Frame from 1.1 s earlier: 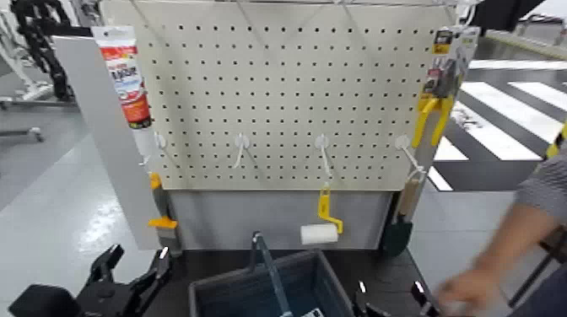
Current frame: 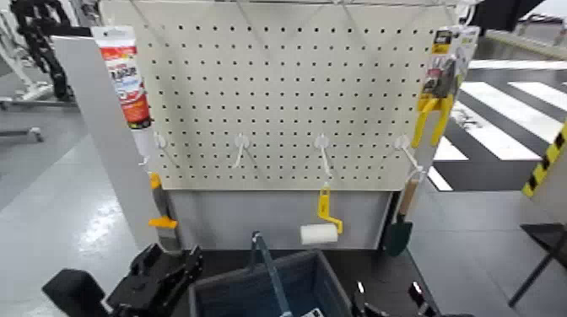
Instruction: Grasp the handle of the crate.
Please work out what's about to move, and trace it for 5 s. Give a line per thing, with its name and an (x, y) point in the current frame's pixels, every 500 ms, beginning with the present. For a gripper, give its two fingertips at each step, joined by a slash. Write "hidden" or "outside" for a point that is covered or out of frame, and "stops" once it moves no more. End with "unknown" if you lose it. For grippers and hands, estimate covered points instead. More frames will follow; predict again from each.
dark blue-gray crate with handle: (272, 291) (272, 291) (272, 291) (272, 291) (272, 291) (272, 291) (271, 290) (271, 289) (271, 288) (277, 290) (285, 300)
left black gripper: (155, 247)/(197, 251) (180, 259)/(214, 258) (206, 270)/(231, 266) (222, 269)/(243, 264) (235, 265)/(252, 260) (246, 258)/(261, 252) (257, 257)/(270, 255) (269, 256)/(278, 260) (279, 257)/(285, 265) (284, 263)/(289, 271) (293, 277)/(297, 286)

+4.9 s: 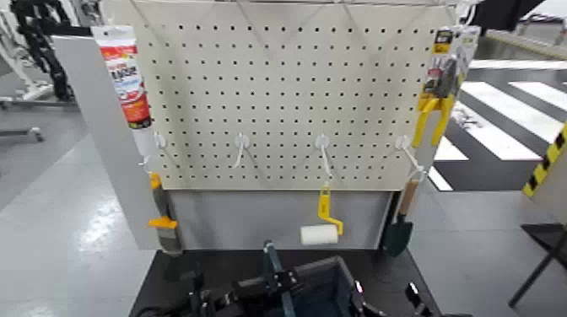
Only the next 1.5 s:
dark blue-gray crate with handle: (285, 298) (284, 308) stops
left black gripper: (291, 274)/(296, 282) (299, 291)/(302, 301) (301, 296)/(304, 305) (303, 296)/(306, 306)

